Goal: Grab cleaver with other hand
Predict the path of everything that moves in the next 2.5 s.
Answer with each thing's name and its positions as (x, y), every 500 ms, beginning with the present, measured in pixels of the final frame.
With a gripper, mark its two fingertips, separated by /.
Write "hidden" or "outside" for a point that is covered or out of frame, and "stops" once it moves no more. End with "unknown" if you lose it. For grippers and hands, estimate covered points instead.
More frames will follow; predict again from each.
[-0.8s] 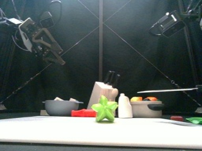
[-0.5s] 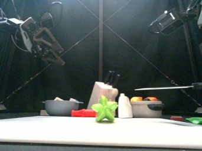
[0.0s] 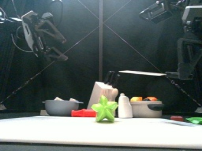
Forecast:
cleaver with black handle: (152, 74) (126, 66) (112, 59) (109, 58) (108, 61) (106, 64)
left gripper: (65, 41)/(67, 59) (72, 34)/(74, 55) (85, 40)/(85, 61) (93, 50)/(92, 62) (93, 53)/(93, 58) (93, 55)/(92, 56)
right gripper: (185, 79)/(182, 76) (157, 73)/(155, 69) (140, 67)/(139, 63) (135, 65)/(135, 62) (135, 71)/(133, 66) (134, 78)/(129, 72)

